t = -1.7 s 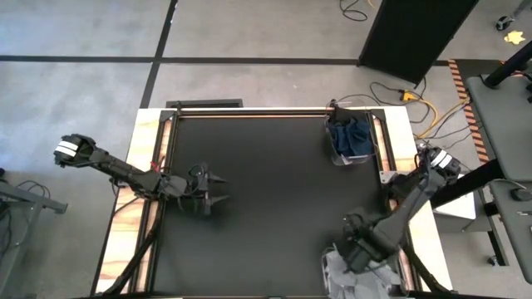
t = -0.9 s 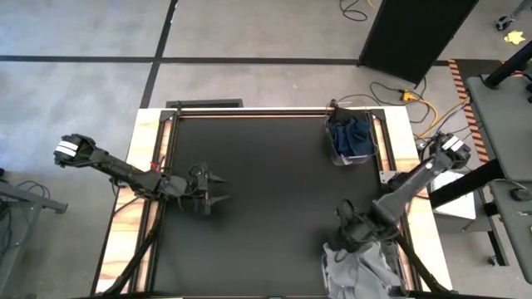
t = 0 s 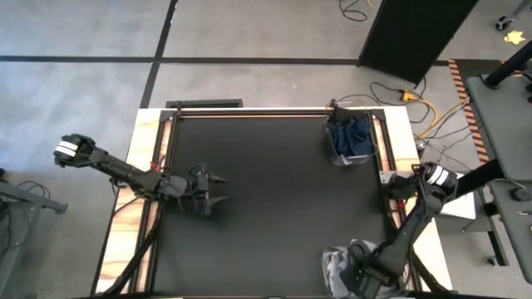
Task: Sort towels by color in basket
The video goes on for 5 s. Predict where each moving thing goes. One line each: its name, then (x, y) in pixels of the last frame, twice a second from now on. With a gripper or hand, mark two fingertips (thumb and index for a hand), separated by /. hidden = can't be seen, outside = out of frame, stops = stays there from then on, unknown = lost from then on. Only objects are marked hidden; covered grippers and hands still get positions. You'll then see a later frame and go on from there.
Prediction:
left gripper: (230, 197)/(229, 182) (231, 196)/(229, 181) (232, 196)/(229, 181) (232, 196)/(229, 180) (232, 196)/(229, 180) (232, 195)/(228, 179) (232, 195)/(229, 179) (232, 195)/(229, 180) (229, 199)/(228, 184) (230, 193)/(229, 183) (231, 179)/(231, 176)
right gripper: (353, 267)/(349, 262) (354, 254)/(351, 250) (357, 253)/(354, 250) (352, 256)/(348, 252) (347, 260)/(344, 254) (351, 257)/(347, 252) (361, 259)/(357, 252) (364, 267)/(359, 259) (360, 258)/(355, 250) (324, 211)/(327, 207) (280, 156)/(292, 157)

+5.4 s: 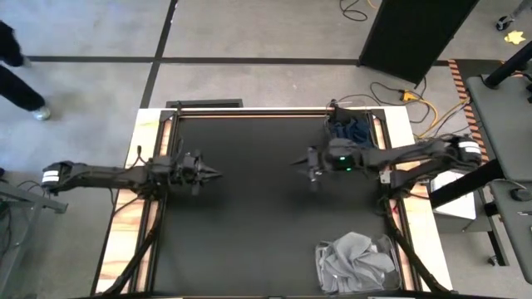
left gripper: (223, 175)/(223, 174) (218, 175)/(218, 173) (213, 174)/(213, 172) stops
right gripper: (290, 164)/(290, 163) (308, 169)/(308, 167) (326, 174)/(326, 172) (338, 177)/(338, 176) stops
human hand: outside outside outside (88, 125)/(97, 125) (102, 169)/(110, 167) (89, 191)/(98, 188) (71, 217)/(78, 212) (52, 242)/(59, 236) (49, 248)/(56, 242) (50, 248)/(57, 242) (51, 251)/(58, 245)

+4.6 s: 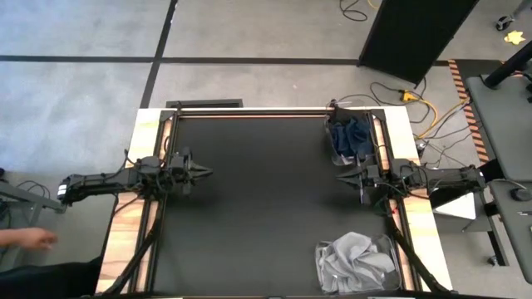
human hand: (51, 248)/(57, 243) (51, 252)/(59, 246) (51, 255)/(60, 249) (53, 257)/(62, 251) (54, 257)/(62, 250) (53, 255)/(62, 248) (56, 254)/(66, 247) (66, 259)/(76, 252) (74, 262)/(84, 256) outside outside

